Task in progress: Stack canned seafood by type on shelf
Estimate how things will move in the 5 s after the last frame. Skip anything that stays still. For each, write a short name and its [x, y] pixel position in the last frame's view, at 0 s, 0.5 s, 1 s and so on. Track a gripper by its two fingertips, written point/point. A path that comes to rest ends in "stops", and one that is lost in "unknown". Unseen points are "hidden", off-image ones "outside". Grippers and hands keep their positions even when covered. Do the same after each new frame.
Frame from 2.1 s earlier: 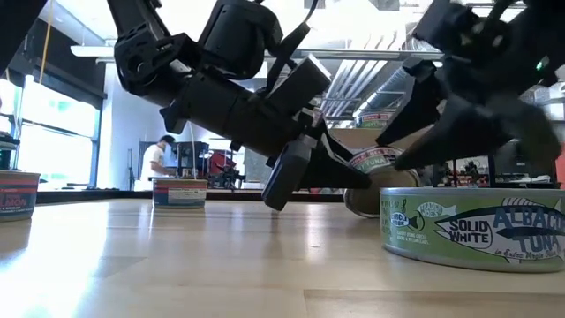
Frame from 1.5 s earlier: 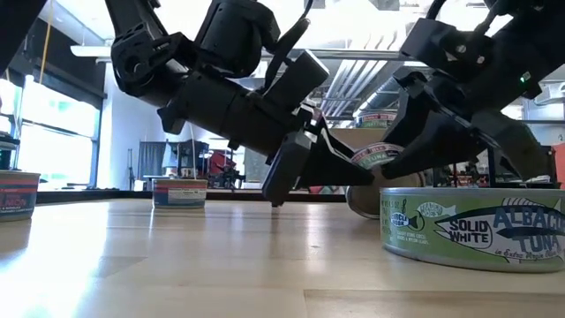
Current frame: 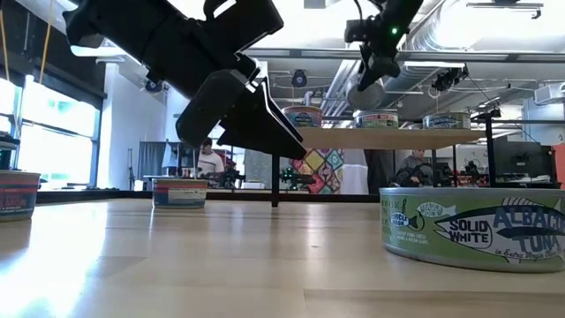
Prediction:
green and pink tuna can: [365, 94] [366, 102] [366, 111] [368, 120] [368, 120] [368, 120] hidden hidden hidden hidden hidden
robot's left gripper: [300, 143]/[302, 156] [299, 144]/[301, 156] [299, 144]/[301, 156] [299, 144]/[301, 156] [299, 143]/[302, 156] [298, 144]/[300, 157] [291, 149]/[293, 162] [306, 114]/[308, 120] [286, 20]/[290, 18] [208, 77]/[205, 80] [170, 151]/[172, 155]
robot's right gripper: [359, 87]/[358, 82] [360, 109]/[360, 104] [359, 113]/[358, 105] [362, 116]/[361, 107] [357, 88]/[359, 83] [355, 64]/[353, 64] [346, 89]/[341, 92] [354, 96]/[353, 111] [304, 154]/[313, 157] [268, 159]/[282, 161] [268, 161]/[282, 163]

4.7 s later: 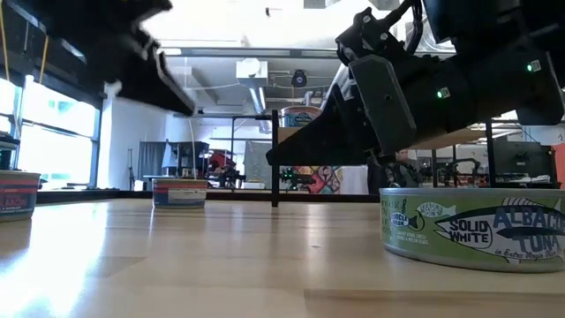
blue and pink salmon can: [179, 193] [179, 193] [185, 195] [191, 196] [191, 196] [198, 196] [199, 197] [198, 190] [214, 170] [223, 156] [230, 154]
blue and pink salmon can: [4, 195] [4, 195] [4, 195] [4, 195] [4, 195] [12, 183] [8, 177] [2, 175] stops
robot's left gripper: [195, 105]/[194, 111] [161, 168]/[165, 171] [196, 159]/[196, 154] [177, 167]/[171, 165] [166, 167]/[147, 177] [177, 182]/[157, 196] [179, 193]/[171, 199] [184, 172]/[183, 172] [209, 134]/[209, 134] [214, 126]/[214, 126] [227, 104]/[227, 104]
robot's right gripper: [269, 160]/[282, 162] [267, 162]/[281, 163] [265, 162]/[279, 165] [264, 163]/[277, 166] [262, 164]/[275, 168] [261, 164]/[274, 168] [259, 162]/[267, 165] [264, 145]/[266, 140] [256, 164]/[255, 135] [249, 169]/[244, 135] [241, 156]/[242, 139]

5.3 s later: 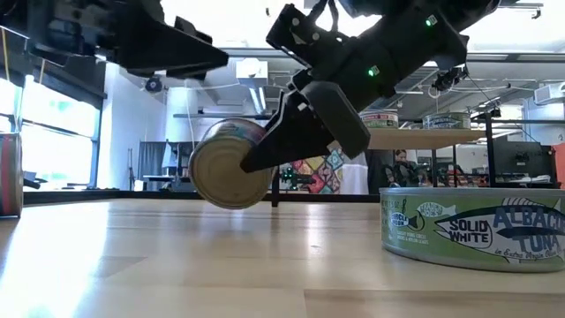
blue and pink salmon can: [231, 163] [242, 173] [240, 169] [244, 160] [267, 131] [289, 103] [301, 97] [302, 100] stops
robot's left gripper: [227, 62]/[220, 60] [250, 114]/[226, 131] [252, 156]/[235, 177] [260, 116]/[248, 131] [306, 29]/[307, 40] [295, 74]/[297, 83] [300, 98]/[301, 109] [299, 98]/[299, 112] [291, 95]/[292, 112] [281, 104]/[282, 121] [280, 105]/[280, 120]
robot's right gripper: [245, 164]/[247, 154] [250, 169]/[256, 163] [252, 170]/[257, 163] [350, 164]/[351, 148] [398, 127]/[405, 115] [396, 125]/[404, 113] stops

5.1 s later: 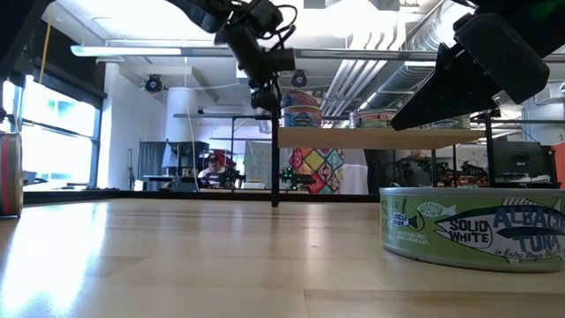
blue and pink salmon can: [2, 175] [2, 175] [2, 175] [2, 175] [2, 175] [2, 175] [2, 175] [2, 175] [87, 134] [221, 71] [288, 57]
robot's left gripper: [280, 102]/[280, 117] [277, 100]/[276, 113] [266, 82]/[267, 95] [202, 48]/[193, 53] outside outside [30, 141]/outside [31, 157]/outside [45, 158]/outside [242, 58]/[230, 69] [284, 55]/[285, 66]
robot's right gripper: [394, 124]/[402, 113] [393, 123]/[402, 113] [393, 124]/[402, 113] [357, 131]/[367, 118] [330, 141]/[339, 125] [325, 137]/[335, 122] [325, 139]/[334, 125] [325, 139]/[334, 125] [330, 137]/[338, 123] [339, 130]/[345, 116] [340, 131]/[347, 118]

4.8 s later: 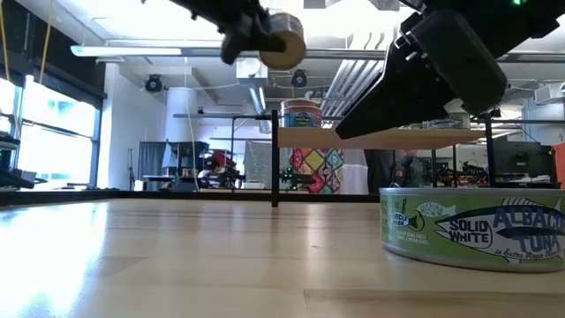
blue and pink salmon can: [282, 42] [298, 81] [299, 87] [300, 87] [300, 87] [300, 87] [297, 91] [297, 89] [298, 90] [300, 92] [301, 94]
robot's left gripper: [283, 33]/[284, 46] [297, 74]/[298, 86] [300, 83]/[300, 99] [301, 83]/[300, 105] [296, 88]/[294, 105] [292, 88]/[292, 103] [286, 94]/[285, 108] [283, 98]/[282, 109] [287, 89]/[285, 102] [288, 87]/[281, 104] [284, 88]/[279, 104]

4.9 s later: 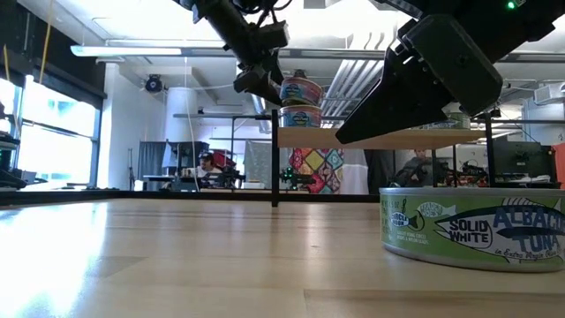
robot's left gripper: [285, 87]/[278, 104] [279, 90]/[275, 106] [248, 83]/[249, 94] [240, 97]/[241, 104] [219, 66]/[211, 62] [198, 54]/[189, 48] [201, 68]/[193, 64] [213, 86]/[211, 88] stops
robot's right gripper: [339, 137]/[347, 125] [339, 137]/[347, 125] [391, 133]/[389, 119] outside/[547, 127] outside/[517, 107] outside/[447, 21] outside/[550, 112] [543, 204]/[535, 189] [536, 216]/[531, 203] [532, 202]/[532, 201] [494, 179]/[494, 179]

